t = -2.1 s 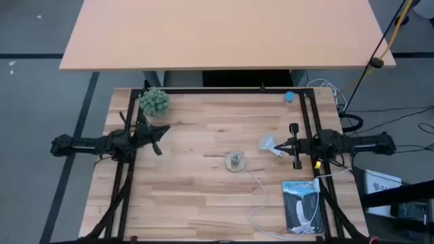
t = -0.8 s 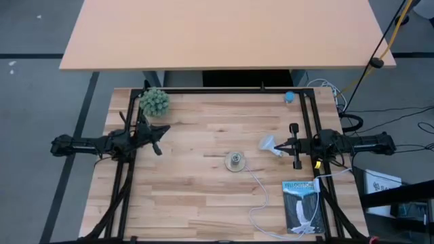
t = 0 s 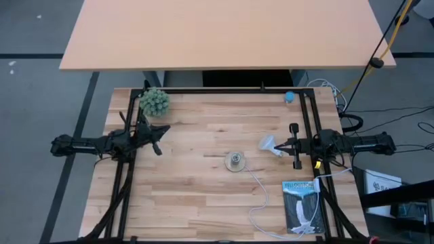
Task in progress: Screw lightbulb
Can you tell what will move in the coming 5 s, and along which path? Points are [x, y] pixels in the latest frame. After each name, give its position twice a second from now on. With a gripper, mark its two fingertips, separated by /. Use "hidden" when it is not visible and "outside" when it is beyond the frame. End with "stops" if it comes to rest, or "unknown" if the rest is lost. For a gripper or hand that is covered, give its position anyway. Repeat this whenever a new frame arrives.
robot's right gripper: [274, 148]/[274, 148] [274, 148]/[274, 148] [274, 148]/[274, 148] [274, 148]/[274, 148] [274, 148]/[274, 148] [274, 148]/[274, 148] [274, 148]/[274, 148] [274, 147]/[274, 147] [274, 146]/[274, 146] [274, 132]/[274, 132] [287, 135]/[287, 135]

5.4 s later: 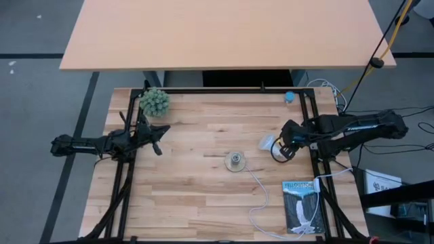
white lightbulb: [270, 144] [270, 144] hidden hidden hidden [265, 136] [259, 134] [257, 132] [256, 134] [252, 138] [245, 138]
robot's left gripper: [170, 127]/[170, 127] [170, 127]/[170, 127] [170, 127]/[170, 127] [170, 127]/[170, 127] [170, 127]/[170, 127] [170, 127]/[170, 127] [170, 127]/[170, 127] [169, 126]/[169, 126] [169, 126]/[171, 129] [172, 127]/[172, 131] [190, 132]/[191, 138]
robot's right gripper: [287, 145]/[290, 141] [276, 149]/[285, 139] [271, 156]/[278, 146] [267, 153]/[272, 147] [268, 151]/[272, 146] [261, 139]/[265, 135] [249, 142]/[251, 136] [248, 137]/[250, 132] [247, 139]/[249, 134] [244, 149]/[245, 143] [237, 147]/[239, 140]

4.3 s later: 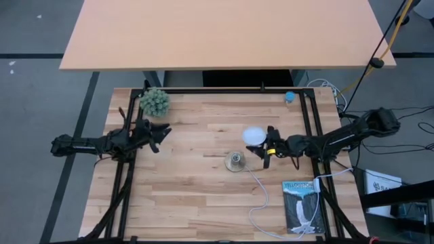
white lightbulb: [254, 138] [248, 138] [242, 139] [239, 143] [230, 147] [232, 147] stops
robot's left gripper: [169, 126]/[171, 130] [181, 130]/[182, 135] [206, 134]/[207, 141] [223, 146]/[223, 153] [223, 145]/[223, 152] [223, 147]/[223, 154] [227, 150]/[226, 157] stops
robot's right gripper: [246, 146]/[247, 141] [239, 146]/[241, 139] [236, 147]/[238, 140] [234, 153]/[236, 147] [227, 153]/[228, 146] [228, 155]/[230, 148] [230, 157]/[232, 150] stops

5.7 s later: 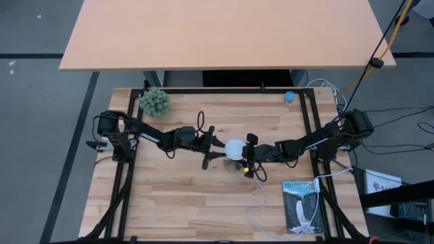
robot's right gripper: [233, 159]/[234, 152] [233, 159]/[234, 152] [233, 160]/[235, 152] [237, 159]/[238, 152] [238, 162]/[239, 154] [242, 160]/[243, 152] [260, 160]/[261, 157] [253, 156]/[253, 156] [248, 158]/[248, 157] [245, 158]/[245, 158] [245, 154]/[245, 154]

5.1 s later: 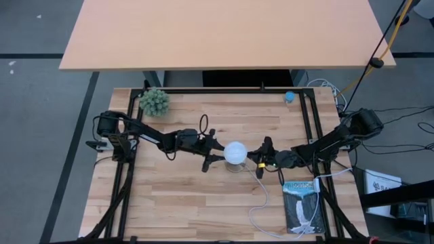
robot's left gripper: [229, 151]/[228, 158] [227, 157]/[226, 162] [227, 162]/[227, 162] [227, 166]/[227, 166] [228, 164]/[228, 164] [230, 162]/[230, 162] [231, 160]/[231, 160] [231, 160]/[231, 160] [231, 160]/[231, 160] [231, 158]/[231, 158] [231, 156]/[231, 156]
robot's right gripper: [245, 154]/[245, 154] [244, 153]/[244, 152] [244, 150]/[244, 149] [250, 139]/[250, 139] [245, 149]/[245, 149] [242, 151]/[242, 151] [242, 152]/[242, 152] [242, 154]/[242, 154] [240, 153]/[240, 153] [240, 156]/[240, 156] [240, 165]/[240, 165]

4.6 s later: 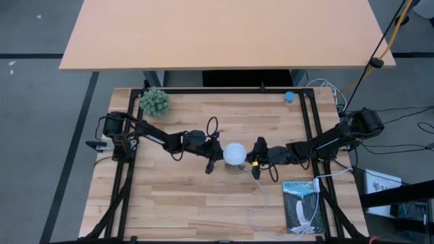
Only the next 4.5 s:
robot's left gripper: [231, 157]/[231, 157] [231, 156]/[231, 156] [231, 159]/[231, 159] [231, 154]/[231, 154] [230, 159]/[230, 159] [231, 156]/[231, 156] [231, 156]/[231, 156] [231, 149]/[231, 149] [220, 136]/[220, 136] [192, 139]/[192, 139]
robot's right gripper: [240, 158]/[240, 158] [241, 164]/[241, 164] [240, 156]/[240, 156] [240, 165]/[240, 165] [241, 157]/[241, 157] [241, 162]/[241, 162] [240, 158]/[240, 158] [241, 166]/[241, 166] [254, 173]/[254, 173] [271, 158]/[271, 158]

